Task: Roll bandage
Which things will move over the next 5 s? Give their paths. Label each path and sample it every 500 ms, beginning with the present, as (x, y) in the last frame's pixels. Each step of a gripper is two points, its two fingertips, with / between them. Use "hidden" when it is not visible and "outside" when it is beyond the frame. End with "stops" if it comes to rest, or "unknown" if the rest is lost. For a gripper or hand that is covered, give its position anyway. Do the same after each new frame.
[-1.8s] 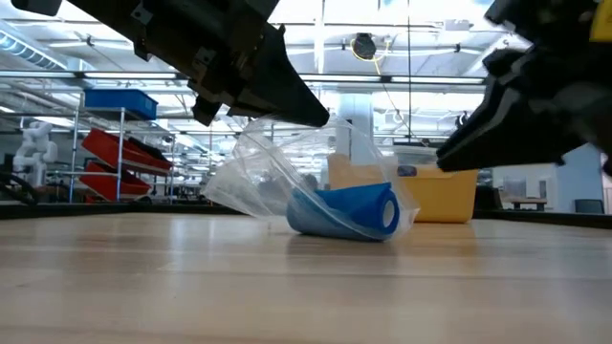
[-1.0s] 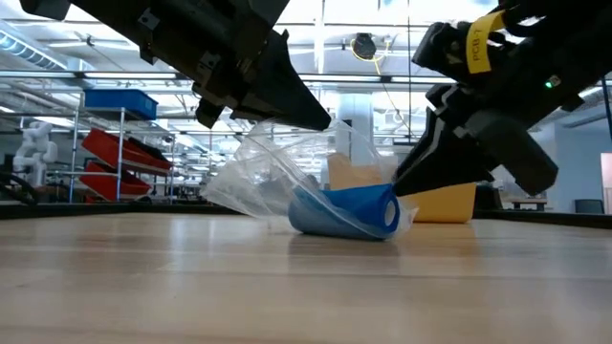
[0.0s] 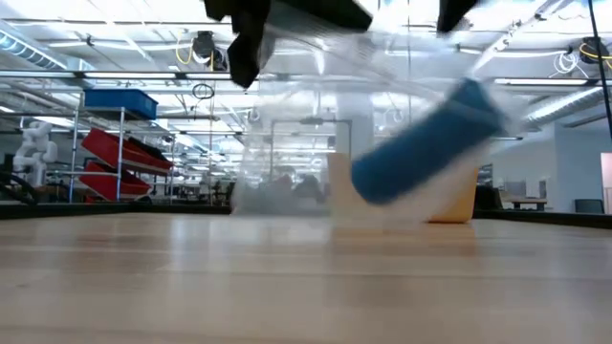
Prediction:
blue bandage roll: (427, 143) (476, 65) (381, 84) (404, 92) (364, 100) (379, 97) (430, 139) (501, 119) (519, 44) (487, 32) (506, 36)
clear plastic zip bag: (371, 129) (449, 72) (365, 72) (386, 88) (352, 75) (387, 91) (426, 116) (488, 100) (500, 53) (491, 43) (499, 47)
robot's left gripper: (365, 23)/(365, 23) outside outside outside outside (361, 1)/(361, 1) outside outside outside outside outside
robot's right gripper: (443, 40)/(443, 40) outside outside (511, 92)/(485, 81) (409, 81)/(416, 73) (434, 51)/(434, 51) (489, 64)/(489, 64) outside outside outside outside

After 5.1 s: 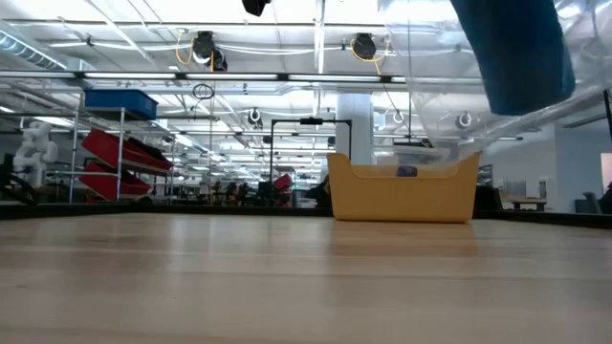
blue bandage roll: (514, 36) (480, 48) (447, 113) (433, 121) (409, 138) (384, 156) (387, 161) (387, 161) (353, 170) (401, 165) (417, 172)
clear plastic zip bag: (502, 48) (492, 53) (461, 91) (443, 98) (418, 106) (392, 115) (392, 115) (394, 115) (359, 119) (393, 114) (407, 119)
robot's left gripper: outside outside outside outside outside outside (316, 2)/(316, 2) (314, 5)/(314, 5) (311, 11)/(311, 11) (310, 12)/(310, 12) outside
robot's right gripper: outside outside outside outside outside (520, 25)/(513, 40) outside outside (522, 99)/(486, 93) (505, 1)/(461, 3) (559, 102)/(504, 100)

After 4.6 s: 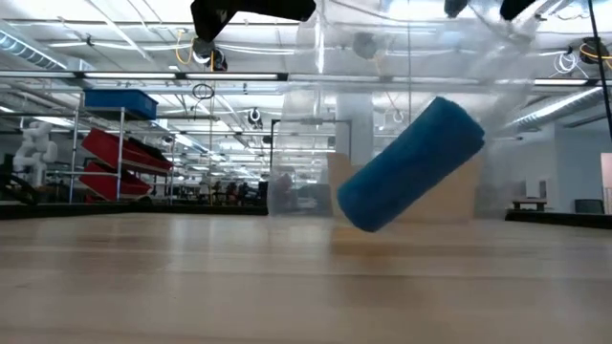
blue bandage roll: (411, 164) (418, 174) (425, 184) (438, 163) (452, 133) (450, 130) (426, 144) (414, 159) (436, 161) stops
clear plastic zip bag: (400, 113) (408, 120) (417, 128) (429, 121) (442, 111) (438, 108) (411, 109) (391, 114) (404, 120) (402, 122) (395, 122)
robot's left gripper: (310, 11)/(310, 11) outside outside outside (311, 86)/(327, 67) (345, 48)/(363, 18) (351, 27)/(351, 26) (330, 12)/(330, 12) (325, 15)/(325, 15) (322, 15)/(322, 15) (319, 15)/(319, 15)
robot's right gripper: (500, 17)/(452, 17) (568, 110)/(530, 109) (548, 104)/(548, 104) (508, 13)/(508, 13) outside outside outside (512, 14)/(497, 16) outside outside outside

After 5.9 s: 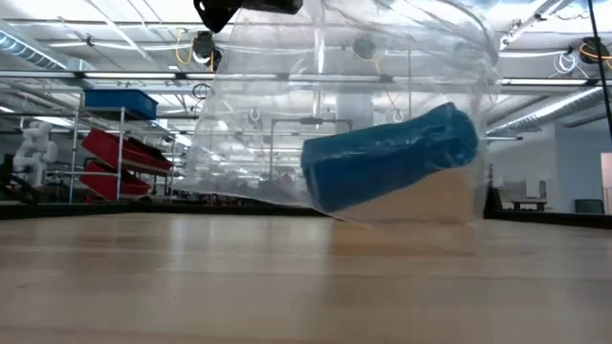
blue bandage roll: (390, 160) (380, 167) (359, 170) (358, 176) (353, 180) (350, 178) (346, 180) (347, 179) (346, 183) (345, 170) (324, 171)
clear plastic zip bag: (349, 113) (353, 113) (344, 113) (345, 116) (324, 121) (346, 115) (346, 113) (344, 113) (332, 119) (327, 110) (315, 111)
robot's left gripper: (298, 4)/outside outside outside outside outside outside outside outside outside outside outside
robot's right gripper: outside (339, 4)/(339, 4) outside outside (300, 2)/(302, 16) outside outside outside (331, 7)/(331, 7) (376, 17)/(376, 17) (450, 32)/(450, 32)

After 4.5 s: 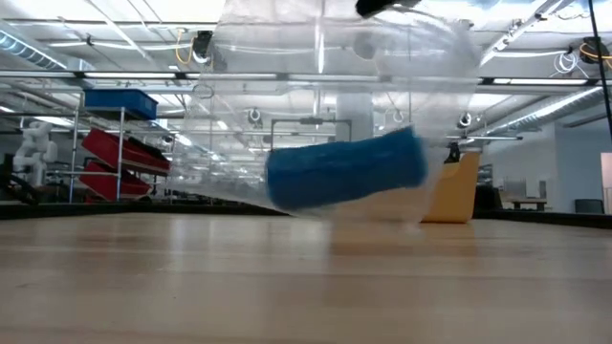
blue bandage roll: (345, 170) (324, 171) (303, 171) (282, 172) (282, 167) (283, 168) (339, 179) (395, 190) (391, 194) (353, 187) (355, 181)
clear plastic zip bag: (327, 110) (315, 111) (303, 112) (292, 113) (295, 109) (295, 110) (320, 123) (346, 136) (332, 140) (301, 129) (320, 122)
robot's left gripper: outside outside outside outside outside outside outside outside (319, 17)/outside (338, 34)/(340, 2) (338, 36)/(340, 24)
robot's right gripper: (376, 17)/(376, 17) (450, 32)/(450, 32) (549, 35)/(549, 35) (468, 1)/(467, 2) (462, 89)/(452, 105) (435, 37)/(423, 61) (397, 67)/(397, 67) (475, 25)/(475, 25) (445, 67)/(445, 67) (419, 46)/(419, 46) (419, 33)/(419, 33)

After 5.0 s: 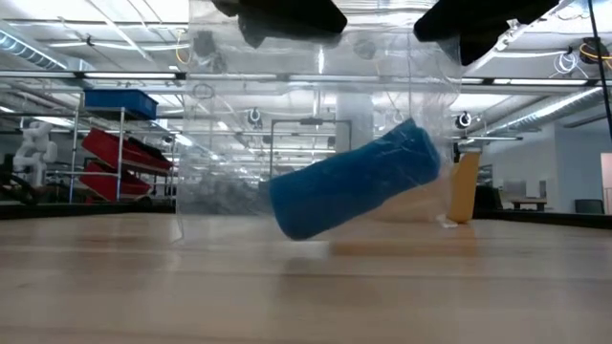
blue bandage roll: (355, 181) (353, 188) (350, 146) (351, 101) (344, 61) (341, 37) (334, 30) (328, 24) (318, 52) (316, 58) (315, 67)
clear plastic zip bag: (320, 122) (318, 126) (306, 88) (306, 53) (297, 26) (301, 14) (301, 12) (301, 10) (283, 24) (276, 28) (274, 33)
robot's left gripper: (338, 36)/(340, 24) (338, 27)/(338, 26) outside outside outside outside outside outside outside outside outside
robot's right gripper: (419, 33)/(419, 33) (425, 40)/(423, 42) (481, 15)/(460, 40) (467, 109)/(446, 117) (451, 76)/(440, 84) (470, 72)/(449, 84) (460, 66)/(442, 81) (467, 127)/(467, 127) outside outside outside

